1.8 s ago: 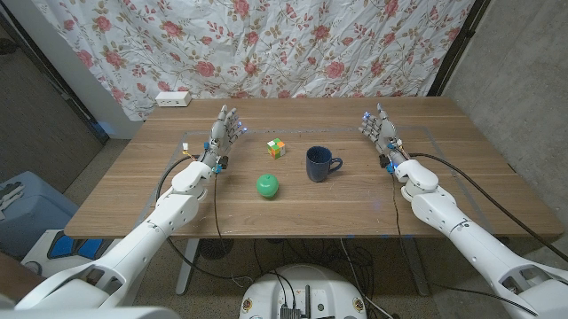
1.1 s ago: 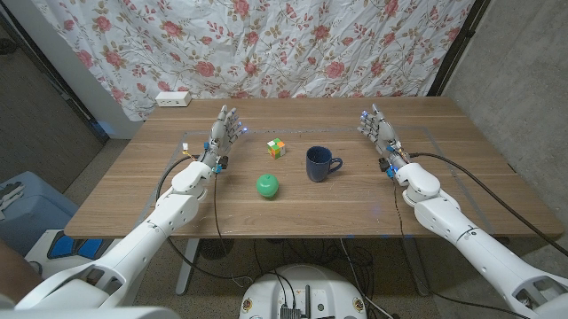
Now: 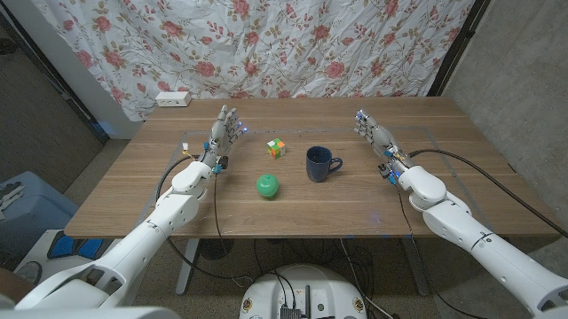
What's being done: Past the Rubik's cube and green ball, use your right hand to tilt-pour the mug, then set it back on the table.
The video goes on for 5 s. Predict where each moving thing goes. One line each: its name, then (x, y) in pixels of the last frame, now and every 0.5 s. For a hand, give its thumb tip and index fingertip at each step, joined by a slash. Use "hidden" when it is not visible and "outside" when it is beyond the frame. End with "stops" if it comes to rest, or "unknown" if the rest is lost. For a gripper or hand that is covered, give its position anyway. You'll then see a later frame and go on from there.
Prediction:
right hand: (361, 111)/(358, 114) (354, 119)/(355, 115) (346, 127)/(352, 117) (339, 137)/(346, 121) (331, 147)/(339, 125) (325, 156)/(331, 129) (321, 162)/(326, 132) (320, 165)/(323, 136) (318, 166)/(321, 138) (316, 168)/(318, 138) (315, 169)/(316, 140)

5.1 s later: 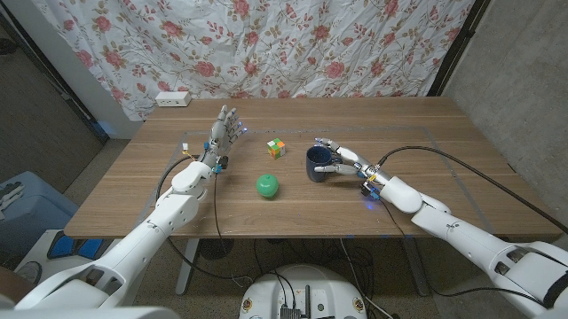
dark blue mug: (321, 164) (321, 164) (320, 165) (319, 166) (318, 166) (318, 166) (319, 165) (319, 161) (321, 156) (324, 152) (326, 148)
right hand: (315, 169)/(316, 140) (314, 169)/(312, 144) (312, 170)/(310, 145) (311, 171)/(308, 147) (311, 172)/(308, 148) (311, 172)/(310, 149) (311, 170)/(311, 148) (312, 166)/(313, 144) (314, 161)/(315, 139) (316, 158)/(316, 135) (318, 155)/(317, 131)

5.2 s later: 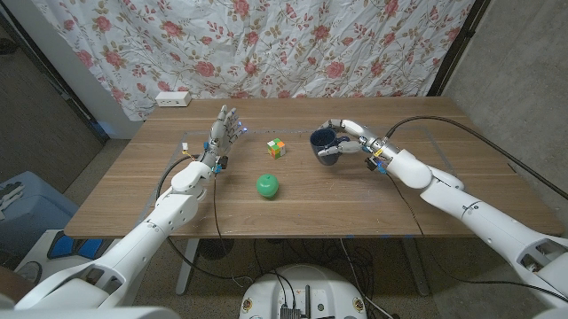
dark blue mug: (327, 146) (330, 144) (332, 143) (334, 142) (335, 142) (338, 141) (342, 142) (346, 143) (350, 143) (353, 144) (354, 145)
right hand: (319, 154)/(318, 129) (322, 154)/(320, 128) (324, 154)/(321, 127) (326, 155)/(321, 127) (327, 156)/(321, 127) (330, 156)/(323, 127) (335, 158)/(326, 128) (341, 159)/(329, 130) (345, 160)/(331, 132) (348, 161)/(334, 133) (350, 162)/(335, 135)

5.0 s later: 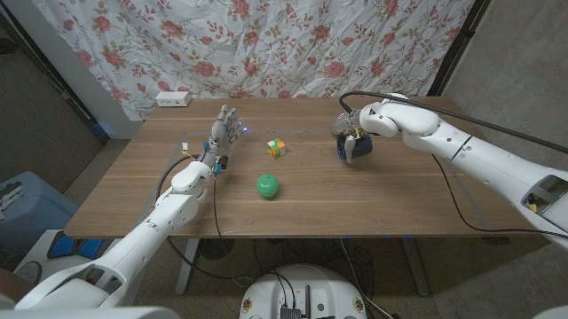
dark blue mug: (354, 145) (352, 145) (349, 142) (346, 139) (344, 138) (342, 138) (339, 140) (337, 142) (334, 143) (333, 146) (333, 149)
right hand: (350, 162)/(335, 135) (346, 162)/(333, 133) (342, 158)/(331, 129) (337, 153)/(331, 124) (334, 150)/(333, 121) (332, 148)/(333, 121) (328, 146)/(332, 123) (325, 146)/(331, 124) (323, 146)/(331, 125) (321, 148)/(330, 128) (320, 151)/(331, 132)

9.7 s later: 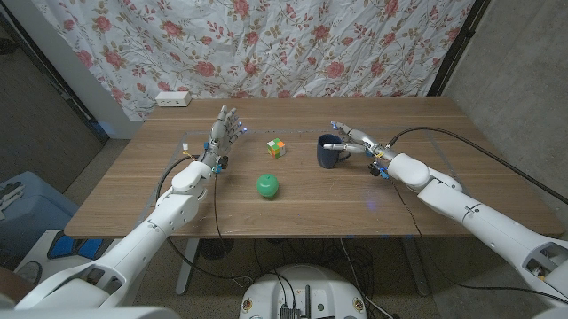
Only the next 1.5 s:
right hand: (324, 146)/(332, 123) (328, 136)/(335, 120) (336, 124)/(341, 117) (342, 115)/(346, 115)

